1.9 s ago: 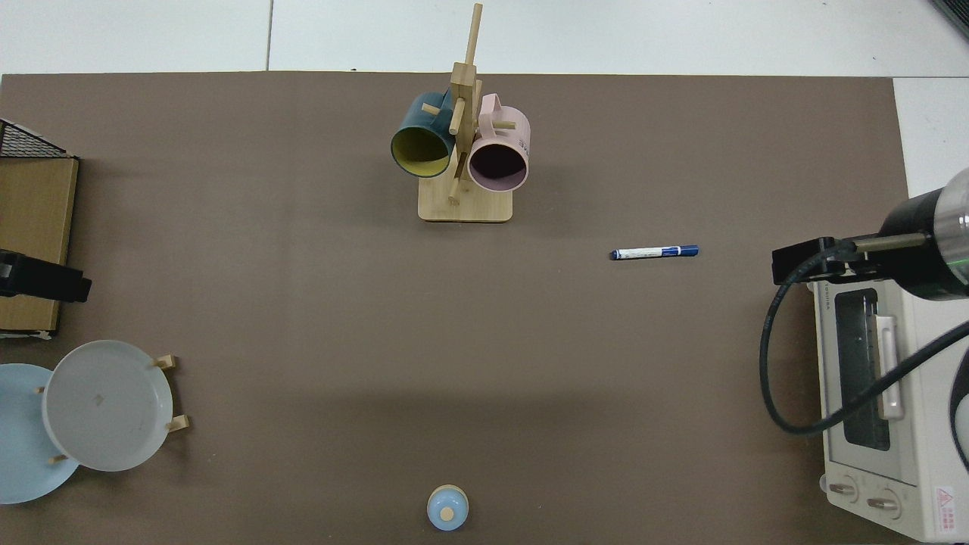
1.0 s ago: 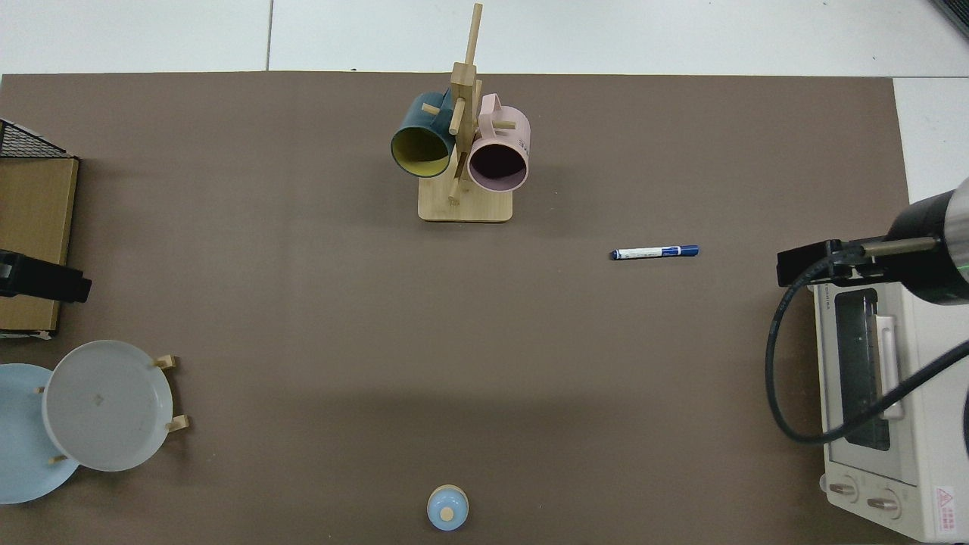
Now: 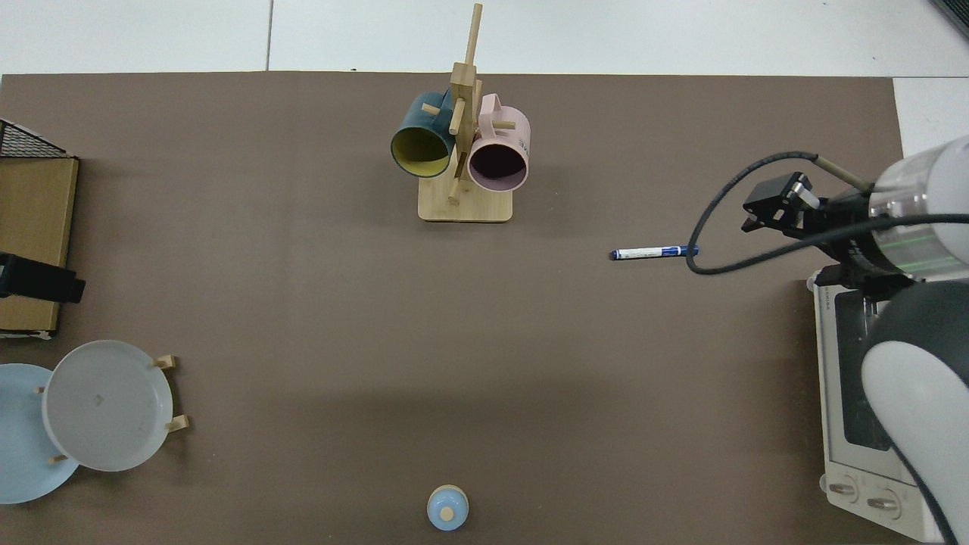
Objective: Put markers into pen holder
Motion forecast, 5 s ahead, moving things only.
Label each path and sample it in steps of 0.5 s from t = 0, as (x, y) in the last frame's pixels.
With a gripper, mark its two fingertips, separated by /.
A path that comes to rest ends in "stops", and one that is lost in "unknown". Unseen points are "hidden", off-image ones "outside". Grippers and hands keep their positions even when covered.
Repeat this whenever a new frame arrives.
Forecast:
blue and white marker: (654, 253) (654, 253) (654, 253) (654, 253) (654, 253) (656, 255) (677, 248) (718, 265) (669, 307) (568, 339) (498, 354)
robot's left gripper: (76, 292)/outside (76, 295)/outside (77, 305)/outside (79, 316)/outside (81, 319)/outside (89, 320)/outside (92, 320)/outside (92, 320)/(0, 304) (95, 321)/(4, 303) (134, 329)/(53, 295) (182, 351)/(141, 280)
robot's right gripper: (818, 275)/(750, 226) (725, 275)/(691, 220) (689, 272)/(671, 221) (679, 270)/(664, 222) (679, 274)/(666, 228) (673, 256)/(671, 248) (693, 247)/(690, 238) (740, 261)/(736, 250) (703, 300)/(699, 288) (600, 346)/(596, 333) (551, 353)/(548, 338)

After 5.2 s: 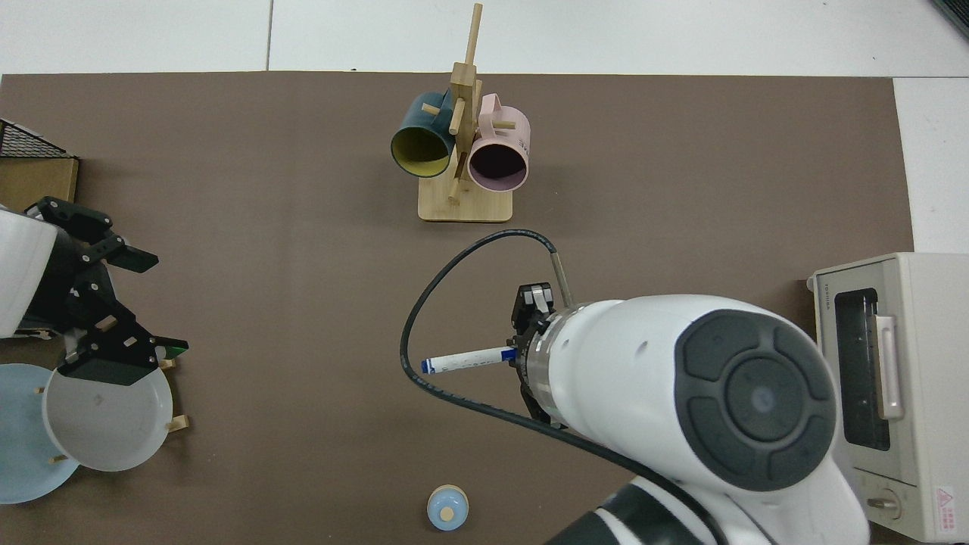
blue and white marker: (475, 359) (413, 356) (372, 362) (379, 346) (385, 337) (387, 333) (392, 327) (398, 310) (366, 293) (308, 296) (179, 293)
robot's left gripper: (179, 348)/(151, 269) (257, 366)/(233, 282) (338, 369)/(317, 288) (356, 370)/(336, 295) (375, 358)/(357, 303) (379, 340)/(372, 320) (379, 339)/(373, 321) (372, 331)/(366, 315) (339, 314)/(333, 299) (296, 320)/(288, 306) (139, 323)/(126, 311)
robot's right gripper: (519, 360)/(517, 346) (455, 359)/(454, 344) (417, 364)/(416, 350) (419, 346)/(418, 331) (419, 343)/(418, 328) (419, 334)/(418, 319) (419, 333)/(418, 319) (466, 337)/(458, 279) (659, 316)/(600, 254) (742, 284)/(660, 260) (787, 269)/(701, 258)

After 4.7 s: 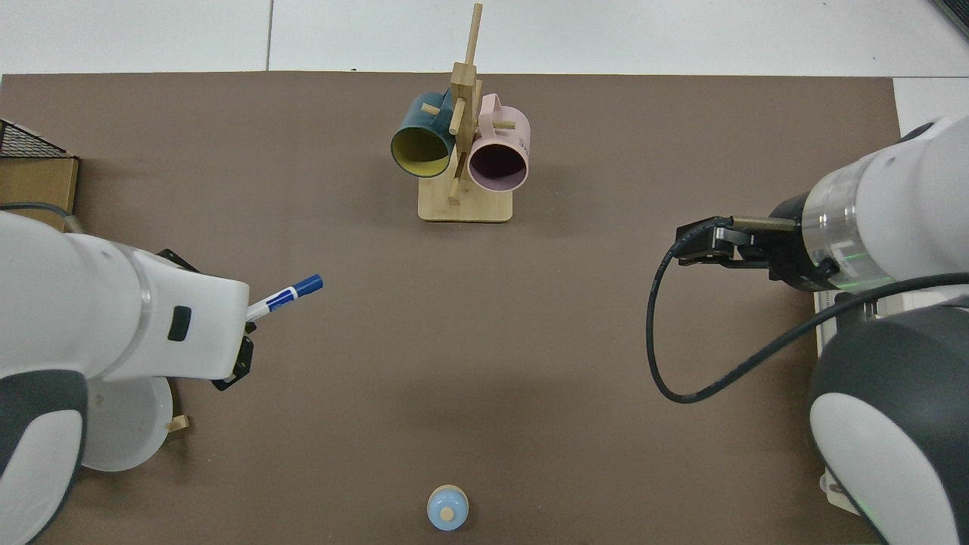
blue and white marker: (276, 303) (107, 285) (2, 274) hidden hidden hidden hidden hidden hidden hidden hidden
robot's left gripper: (245, 330)/(236, 316) (50, 335)/(36, 322) outside outside outside outside outside outside outside outside outside
robot's right gripper: (769, 270)/(686, 256) (796, 264)/(709, 258) (799, 290)/(712, 284) (804, 308)/(717, 302) (807, 308)/(720, 302) stops

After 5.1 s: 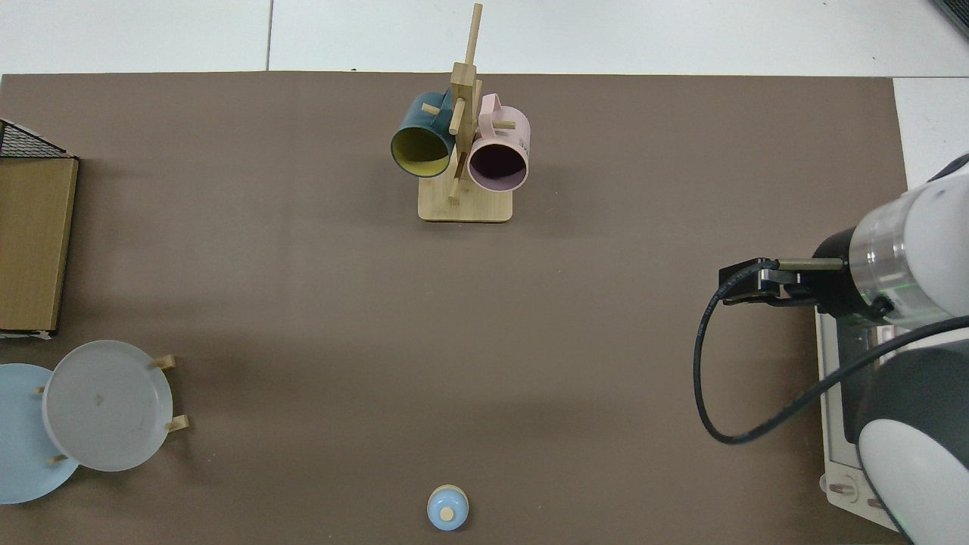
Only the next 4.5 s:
robot's left gripper: outside outside outside outside outside outside outside (4, 300)/outside (19, 307)/outside (30, 312)/outside
robot's right gripper: (817, 303)/(730, 296) (834, 293)/(746, 283) (843, 276)/(756, 264) stops

